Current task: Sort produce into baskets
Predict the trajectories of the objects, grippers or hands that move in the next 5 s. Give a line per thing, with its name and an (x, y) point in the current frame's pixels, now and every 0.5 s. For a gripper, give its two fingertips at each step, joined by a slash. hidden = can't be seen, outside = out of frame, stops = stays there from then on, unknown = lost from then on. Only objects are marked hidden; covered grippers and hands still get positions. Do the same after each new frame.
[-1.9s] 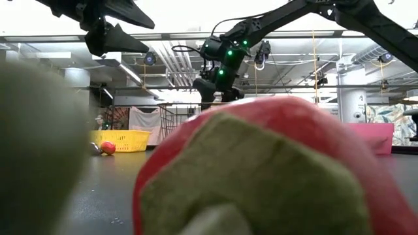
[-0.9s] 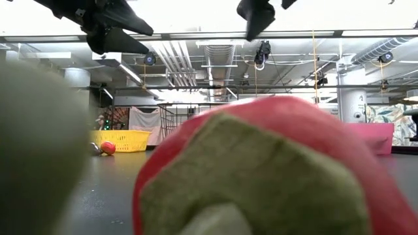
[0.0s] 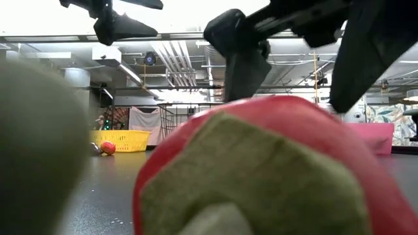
red chili pepper: (268, 180) (268, 180) (248, 177) (200, 147) (236, 64) (274, 77) (318, 94) (347, 115) hidden hidden hidden
left gripper: (157, 33)/(163, 6) (157, 34)/(163, 5) (158, 37)/(164, 8) (159, 46)/(167, 21) (157, 40)/(165, 19) (141, 26)/(143, 11) (131, 27)/(133, 20) (129, 31)/(131, 22) (128, 33)/(130, 22) (121, 54)/(129, 43) (107, 93)/(126, 91)
right gripper: (234, 121)/(338, 112) (238, 153)/(372, 176) (253, 172)/(371, 206) (292, 163)/(337, 194) (301, 92)/(318, 102) (298, 76)/(302, 80) (331, 91)/(335, 94) (353, 111)/(359, 113) (341, 116)/(350, 111) (305, 98)/(316, 96) (288, 90)/(299, 88)

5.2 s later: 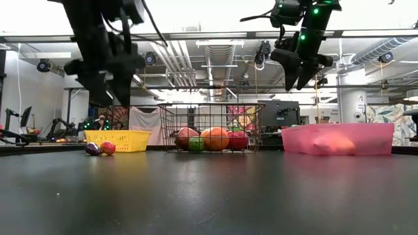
small red strawberry: (108, 148) (108, 148) (108, 148) (108, 148) (108, 148) (108, 148) (110, 148) (123, 129) (171, 87) (212, 84) (214, 109)
left gripper: (104, 108)/(127, 112) (101, 127)/(121, 133) (100, 136)/(118, 145) (99, 145)/(115, 152) (102, 146)/(117, 153) (106, 146)/(118, 152) (107, 147)/(116, 152) (121, 128)/(128, 133) (170, 88)/(176, 90) (211, 85)/(218, 86) (212, 111)/(219, 111)
right gripper: (287, 91)/(298, 90) (287, 91)/(298, 91) (288, 93)/(299, 92) (289, 93)/(300, 93) (288, 93)/(299, 93) (287, 93)/(298, 93) (287, 93)/(298, 93) (287, 93)/(298, 93) (286, 89)/(297, 90) (286, 79)/(296, 81) (286, 74)/(297, 77)

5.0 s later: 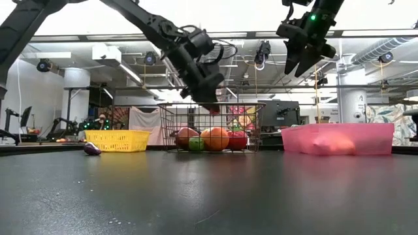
small red strawberry: (214, 109) (207, 121) (201, 129) (199, 133) stops
small purple eggplant: (92, 149) (92, 149) (92, 149) (92, 149) (92, 149) (92, 149) (94, 149) (101, 149) (107, 149) (114, 149) (119, 149)
left gripper: (212, 111)/(219, 111) (204, 123)/(213, 123) (201, 124)/(210, 124) (198, 107)/(206, 107) (169, 87)/(175, 86) (127, 97)/(136, 96) (96, 125)/(111, 123) (89, 148)/(107, 146) (95, 148)/(113, 149) (100, 149)/(119, 152) (108, 151)/(122, 154)

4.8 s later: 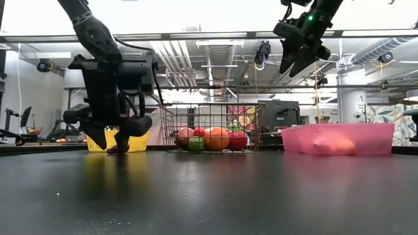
small purple eggplant: (118, 149) (121, 149) (118, 148) (125, 105) (122, 109) hidden hidden hidden hidden hidden hidden
left gripper: (104, 149)/(122, 153) (114, 152)/(123, 154) (111, 151)/(118, 152) (118, 108)/(124, 109) (115, 112)/(121, 112) (112, 115)/(122, 116) (112, 96)/(121, 94) (115, 70)/(119, 63) (118, 43)/(116, 31) (113, 52)/(111, 41) (113, 62)/(116, 55)
right gripper: (281, 74)/(291, 78) (281, 74)/(291, 78) (281, 74)/(291, 78) (280, 74)/(290, 77) (279, 73)/(289, 77) (277, 72)/(287, 76) (281, 65)/(291, 64) (290, 54)/(300, 46) (299, 43)/(309, 28) (308, 45)/(320, 31) (322, 34)/(336, 22)

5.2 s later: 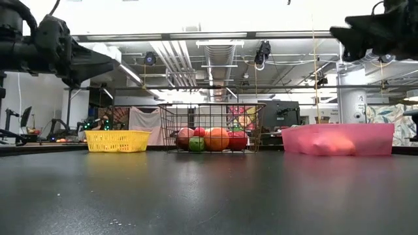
right gripper: (329, 30)/(344, 20) (328, 36)/(343, 26) (328, 43)/(343, 32) stops

